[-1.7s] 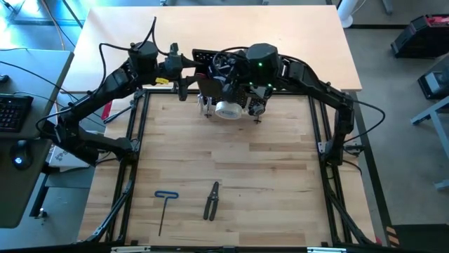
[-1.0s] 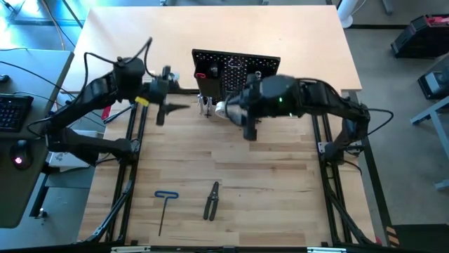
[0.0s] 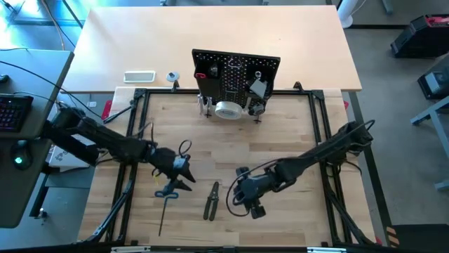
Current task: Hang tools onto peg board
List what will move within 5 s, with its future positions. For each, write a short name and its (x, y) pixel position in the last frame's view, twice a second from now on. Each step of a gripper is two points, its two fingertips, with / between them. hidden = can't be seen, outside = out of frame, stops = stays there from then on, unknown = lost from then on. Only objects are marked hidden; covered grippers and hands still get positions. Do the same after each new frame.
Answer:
black pliers: (212, 201) (212, 201) (212, 201) (208, 200) (205, 199) (205, 198) (206, 196) (210, 183) (210, 176) stops
robot's left gripper: (195, 182)/(192, 190) (202, 197)/(200, 203) (209, 202)/(209, 209) (218, 204)/(217, 210) (203, 195)/(203, 202) (199, 202)/(201, 208) (209, 198)/(211, 204) (214, 185)/(215, 191) (208, 184)/(209, 190) (202, 170)/(203, 178) (201, 165)/(202, 177)
robot's right gripper: (238, 203)/(235, 195) (233, 203)/(230, 195) (224, 201)/(220, 194) (217, 197)/(214, 190) (217, 192)/(215, 185) (215, 200)/(212, 193) (213, 192)/(210, 185) (220, 175)/(220, 168) (221, 181)/(220, 174) (220, 181)/(220, 174) (220, 175)/(220, 173)

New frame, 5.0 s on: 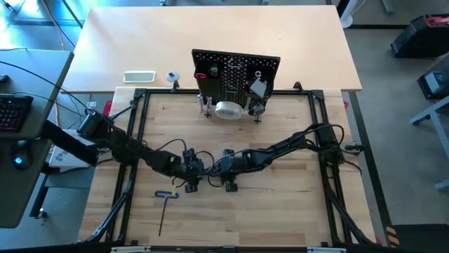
black pliers: (209, 172) (210, 171) (210, 170) (211, 169) (212, 170) (213, 172) (214, 172) (214, 174) (217, 174) (221, 174) (222, 175)
robot's right gripper: (220, 175)/(220, 173) (219, 175)/(219, 173) (217, 176)/(217, 176) (219, 175)/(218, 167) (220, 173)/(219, 162) (220, 178)/(218, 168) (223, 178)/(221, 168) (229, 182)/(227, 172) (229, 183)/(227, 173) (233, 181)/(232, 171) (233, 184)/(234, 174)

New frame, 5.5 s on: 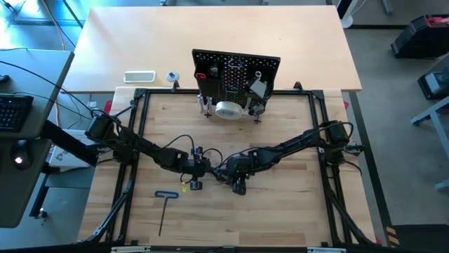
black pliers: (222, 176) (222, 179) (222, 180) (222, 180) (222, 180) (222, 180) (221, 180) (220, 180) (218, 180) (216, 175) (214, 168)
robot's left gripper: (205, 170)/(205, 171) (206, 169)/(206, 169) (206, 168)/(206, 168) (206, 169)/(206, 169) (206, 169)/(206, 169) (207, 170)/(207, 170) (208, 170)/(208, 170) (208, 169)/(208, 169) (207, 169)/(207, 169) (203, 156)/(203, 159) (194, 139)/(195, 150)
robot's right gripper: (231, 185)/(232, 176) (228, 184)/(229, 178) (229, 181)/(229, 181) (238, 185)/(239, 176) (237, 185)/(240, 180) (233, 183)/(237, 178) (225, 190)/(229, 185) (218, 190)/(220, 187) (221, 190)/(222, 189) (220, 189)/(220, 188) (218, 175)/(218, 175)

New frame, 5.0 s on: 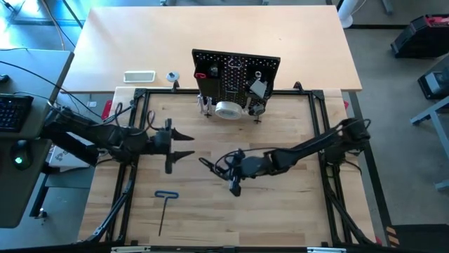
black pliers: (214, 168) (211, 159) (208, 150) (205, 144) (204, 141) (205, 137) (204, 136) stops
robot's left gripper: (194, 139)/(195, 150) (199, 130)/(200, 144) (199, 128)/(198, 141) (208, 129)/(207, 141) (211, 130)/(210, 138) (204, 133)/(202, 144) (207, 133)/(204, 144) (211, 139)/(208, 150) (213, 138)/(210, 149) (218, 139)/(216, 149) (218, 140)/(217, 146)
robot's right gripper: (218, 175)/(218, 175) (220, 154)/(220, 153) (208, 147)/(208, 146) (203, 146)/(203, 145) (204, 144)/(204, 143) (205, 140)/(205, 139) stops

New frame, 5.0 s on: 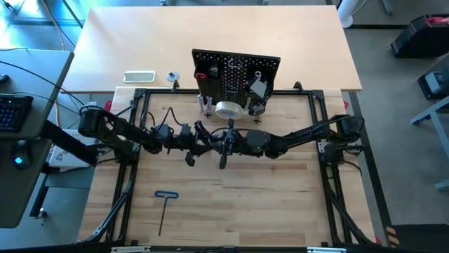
black pliers: (203, 134) (205, 133) (207, 133) (208, 132) (205, 123) (201, 113) (199, 109) (201, 106) stops
robot's left gripper: (218, 140)/(217, 146) (217, 144)/(217, 145) (216, 142)/(216, 143) (216, 139)/(216, 140) (209, 131)/(209, 131) (208, 123)/(208, 124) (206, 119)/(206, 120) (208, 117)/(208, 117) (208, 120)/(208, 121) (206, 124)/(206, 124) (204, 118)/(204, 119)
robot's right gripper: (204, 139)/(204, 138) (204, 140)/(205, 139) (205, 141)/(206, 139) (208, 140)/(210, 137) (210, 144)/(212, 140) stops

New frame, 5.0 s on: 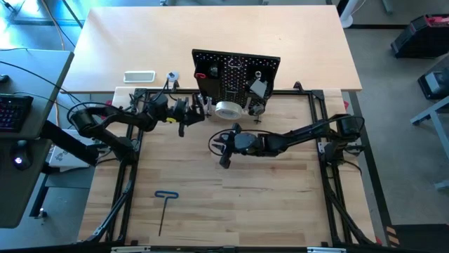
robot's left gripper: (204, 118)/(204, 119) (204, 118)/(204, 118) (203, 114)/(203, 115) (204, 111)/(204, 112) (204, 110)/(204, 112) (202, 108)/(204, 114) (202, 111)/(204, 119) (200, 116)/(202, 124) (192, 124)/(193, 132) (186, 146)/(186, 154) (175, 170)/(176, 179)
robot's right gripper: (212, 145)/(214, 141) (212, 145)/(214, 141) (212, 144)/(213, 141) (211, 144)/(213, 141) (211, 144)/(213, 141) (211, 144)/(213, 141) (212, 145)/(213, 141) (212, 146)/(214, 142) (213, 149)/(214, 145) (213, 159)/(214, 156) (215, 174)/(215, 170)

